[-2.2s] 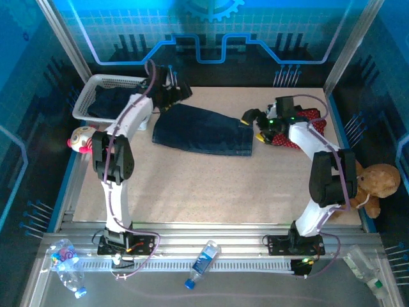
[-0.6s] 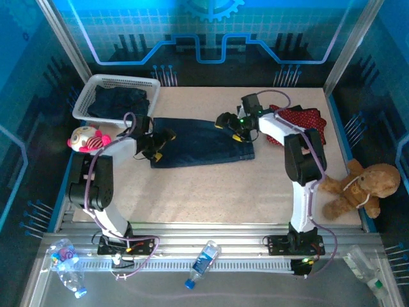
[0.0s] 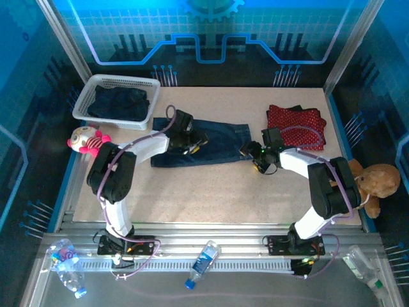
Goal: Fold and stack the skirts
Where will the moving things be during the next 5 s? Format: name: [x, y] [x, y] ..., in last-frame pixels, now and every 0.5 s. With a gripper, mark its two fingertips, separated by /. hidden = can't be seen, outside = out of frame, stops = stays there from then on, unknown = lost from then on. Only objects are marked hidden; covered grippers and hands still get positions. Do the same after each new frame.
blue denim skirt: [200, 143] [200, 143] [203, 142] [206, 141] [208, 139] [204, 141] [199, 142] [195, 145] [195, 145] [196, 146] [199, 153]
robot's left gripper: [198, 147]/[205, 141] [199, 160]/[199, 160] [201, 160]/[201, 160] [204, 158]/[204, 158] [220, 157]/[220, 156] [169, 147]/[173, 145] [172, 157]/[175, 155] [172, 157]/[173, 157] [159, 152]/[162, 150] [184, 152]/[185, 151] [181, 139]/[183, 138]
robot's right gripper: [243, 152]/[253, 164] [243, 152]/[251, 163] [242, 144]/[248, 154] [249, 149]/[249, 149] [230, 129]/[231, 129] [249, 128]/[250, 128] [198, 137]/[199, 136] [185, 159]/[185, 157] [186, 155]/[192, 146] [205, 131]/[205, 131] [212, 165]/[216, 166]

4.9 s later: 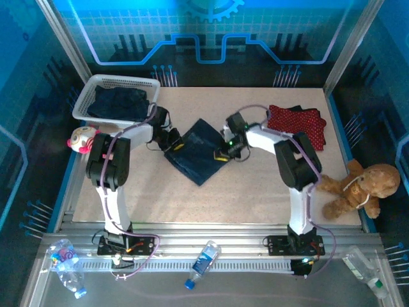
blue denim skirt: [199, 152] [200, 156] [197, 157] [193, 158] [191, 157] [191, 155] [192, 153] [192, 153] [192, 153] [195, 153] [237, 132]
robot's left gripper: [181, 146]/[182, 146] [177, 135]/[183, 130] [191, 168]/[196, 161] [176, 154]/[187, 145] [171, 159]/[183, 144] [171, 162]/[182, 147] [170, 157]/[182, 142] [171, 159]/[183, 144] [171, 159]/[183, 144] [168, 159]/[180, 143] [155, 153]/[167, 137]
robot's right gripper: [216, 158]/[217, 158] [209, 136]/[218, 135] [206, 148]/[210, 147] [205, 152]/[214, 153] [193, 143]/[199, 142] [195, 140]/[201, 140] [208, 138]/[226, 142] [201, 150]/[217, 155] [195, 152]/[206, 157] [207, 156]/[208, 156] [245, 128]/[247, 127]

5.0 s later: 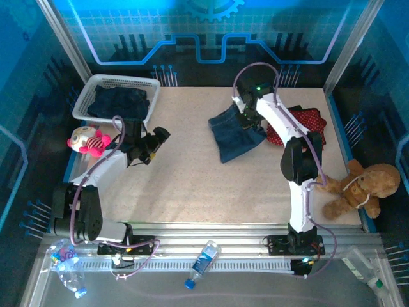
blue denim skirt: [237, 132] [249, 125] [261, 118] [277, 112] [292, 119] stops
robot's left gripper: [155, 154]/[167, 137] [156, 154]/[168, 137] [157, 155]/[169, 139] [158, 157]/[170, 141] [159, 158]/[170, 141] [159, 159]/[170, 142] [159, 159]/[170, 142] [159, 158]/[171, 141] [142, 125]/[160, 112] [118, 109]/[136, 98] [131, 101]/[139, 96]
robot's right gripper: [246, 127]/[247, 126] [270, 115]/[271, 114] [270, 112]/[271, 111] [281, 104]/[283, 103] [304, 126]/[306, 126] [300, 119]/[303, 118] [303, 109]/[326, 110] [293, 122]/[311, 127] [291, 114]/[313, 117] [276, 107]/[300, 112] [278, 106]/[301, 113]

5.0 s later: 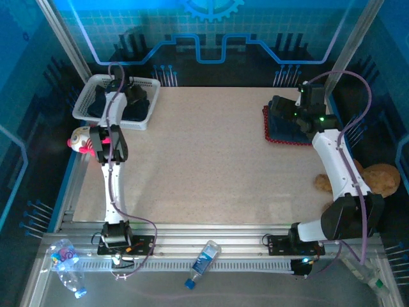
dark blue denim skirt: [119, 104] [121, 100] [127, 56] [143, 79] [168, 91] [179, 102] [180, 112] [194, 106] [216, 138] [217, 141] [218, 143]
robot's left gripper: [130, 101]/[140, 95] [123, 78]/[125, 77] [97, 7]/[98, 6] [122, 5]/[123, 5] [154, 33]/[155, 32] [187, 68]/[188, 67] [181, 73]/[182, 72] [196, 81]/[198, 82] [241, 149]/[258, 160] [185, 130]/[205, 126] [182, 146]/[202, 148]
robot's right gripper: [278, 106]/[301, 113] [280, 104]/[302, 113] [276, 102]/[297, 111] [243, 106]/[259, 106] [210, 104]/[220, 101] [204, 105]/[214, 107] [200, 94]/[201, 94] [215, 91]/[216, 89] [266, 118]/[286, 107] [254, 124]/[274, 118] [242, 164]/[245, 159]

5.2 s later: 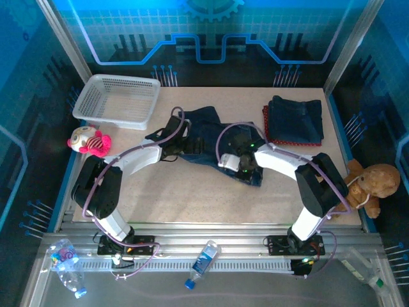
dark blue denim skirt: [218, 145] [219, 147] [220, 150] [218, 144] [222, 138] [228, 145] [234, 153] [234, 152] [234, 151] [235, 150] [263, 135]
robot's left gripper: [180, 146]/[200, 146] [170, 143]/[191, 139] [167, 144]/[187, 139] [161, 145]/[182, 139] [163, 139]/[183, 139] [170, 141]/[189, 149] [167, 133]/[187, 136] [165, 136]/[185, 137] [164, 137]/[184, 137] [164, 136]/[184, 137] [175, 138]/[192, 143]
robot's right gripper: [240, 176]/[241, 173] [246, 160]/[254, 150] [245, 171]/[248, 163] [246, 165]/[246, 164] [254, 133]/[254, 133] [259, 156]/[266, 143] [267, 153]/[282, 159] [259, 171]/[269, 174] [260, 168]/[264, 169] [260, 151]/[261, 152] [270, 91]/[270, 91]

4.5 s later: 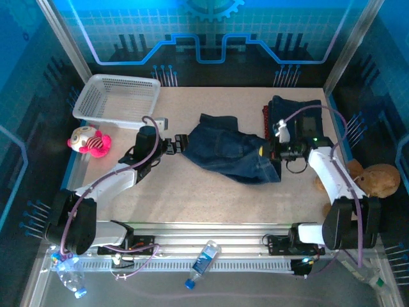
dark blue denim skirt: [235, 150] [263, 135] [270, 148] [270, 148] [270, 148] [270, 148] [270, 148] [262, 148] [220, 149] [221, 157] [220, 155]
robot's left gripper: [163, 136]/[184, 137] [175, 138]/[192, 143] [199, 148]/[212, 155] [238, 163]/[246, 168] [235, 169]/[249, 172] [233, 174]/[250, 175] [241, 168]/[244, 168] [219, 152]/[219, 152] [170, 123]/[170, 123] [186, 131]/[186, 131] [185, 119]/[198, 114]
robot's right gripper: [260, 152]/[261, 153] [269, 91]/[270, 91] [283, 115]/[284, 115] [285, 118]/[285, 118] [285, 119]/[285, 119] [283, 120]/[284, 120] [282, 119]/[283, 119] [282, 115]/[282, 115] [268, 114]/[269, 114] [267, 129]/[267, 130] [268, 131]/[268, 131]

